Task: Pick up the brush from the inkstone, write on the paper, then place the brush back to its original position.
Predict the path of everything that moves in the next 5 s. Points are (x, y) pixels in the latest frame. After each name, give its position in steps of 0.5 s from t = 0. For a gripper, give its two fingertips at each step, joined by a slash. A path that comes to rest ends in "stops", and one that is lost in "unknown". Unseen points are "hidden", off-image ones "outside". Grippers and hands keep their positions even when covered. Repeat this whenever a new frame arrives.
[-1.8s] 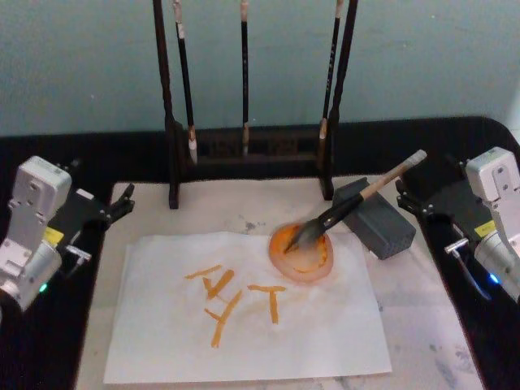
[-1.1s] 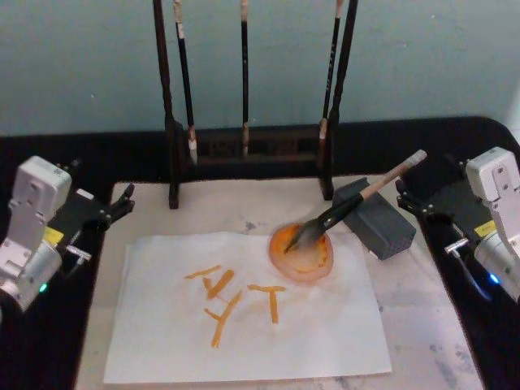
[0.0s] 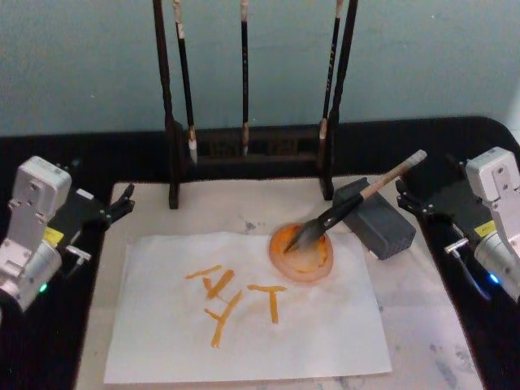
robot's right gripper: (398, 181)/(445, 154) (396, 181)/(443, 154) (399, 179)/(444, 166) (394, 171)/(429, 177) (391, 163)/(419, 181) (387, 152)/(412, 173) (380, 145)/(402, 169) (380, 147)/(400, 173) (378, 145)/(396, 171) (375, 145)/(394, 171) (376, 146)/(392, 169)

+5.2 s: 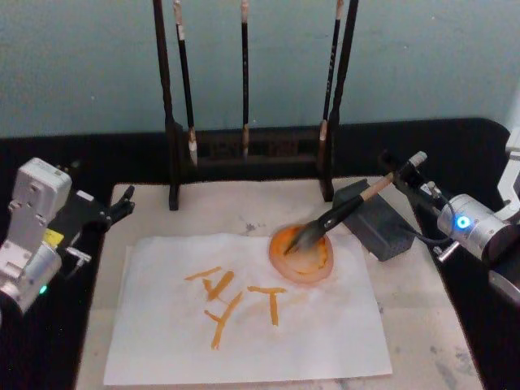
large calligraphy brush with wooden handle: (354, 202) (354, 201) (354, 200) (352, 188) (348, 163) (344, 138) (330, 144) (316, 170) (304, 207) (292, 229) (283, 235)
robot's right gripper: (377, 149)/(390, 167) (383, 156)/(387, 161) (384, 157)/(387, 161) (384, 138)/(387, 142) (382, 104)/(385, 107) (355, 79)/(361, 78) (328, 88)/(334, 84) (308, 117)/(314, 111) (291, 159)/(296, 151) (277, 185)/(281, 176) (265, 194)/(269, 184)

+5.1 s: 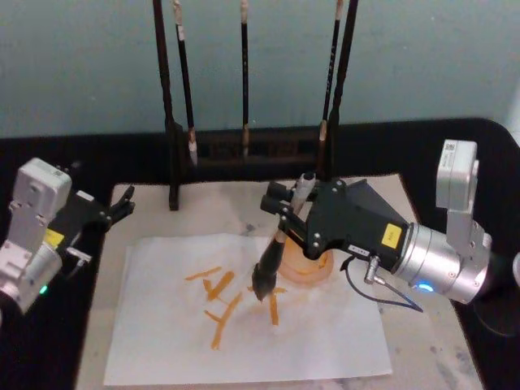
large calligraphy brush with wooden handle: (281, 236) (276, 236) (274, 238) (274, 246) (276, 256) (278, 265) (286, 250) (307, 199) (331, 168) (354, 159) (364, 167)
robot's right gripper: (264, 194)/(268, 184) (258, 196)/(262, 187) (255, 199)/(259, 190) (255, 208)/(259, 199) (256, 223)/(260, 213) (258, 231)/(261, 221) (266, 216)/(270, 206) (295, 148)/(301, 140) (347, 92)/(352, 90) (381, 98)/(385, 100) (393, 113)/(397, 116)

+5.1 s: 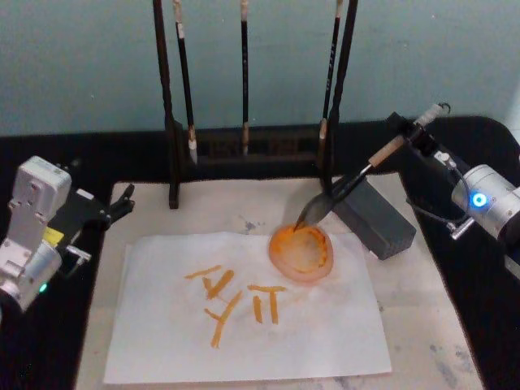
large calligraphy brush with wooden handle: (366, 169) (361, 181) (356, 190) (354, 194) (355, 196) (355, 199) stops
robot's right gripper: (395, 116)/(399, 120) (389, 134)/(393, 138) (385, 143)/(388, 148) (386, 147)/(389, 152) (387, 151)/(390, 156) (386, 155)/(390, 160) (387, 156)/(391, 161) (383, 151)/(392, 165) (378, 144)/(397, 171) (380, 144)/(399, 173) (407, 160)/(425, 191)

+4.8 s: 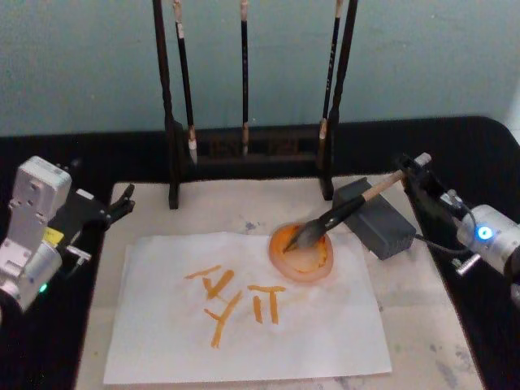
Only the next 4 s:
robot's right gripper: (394, 155)/(413, 185) (419, 163)/(439, 192) (396, 151)/(434, 155) (351, 174)/(398, 154) stops

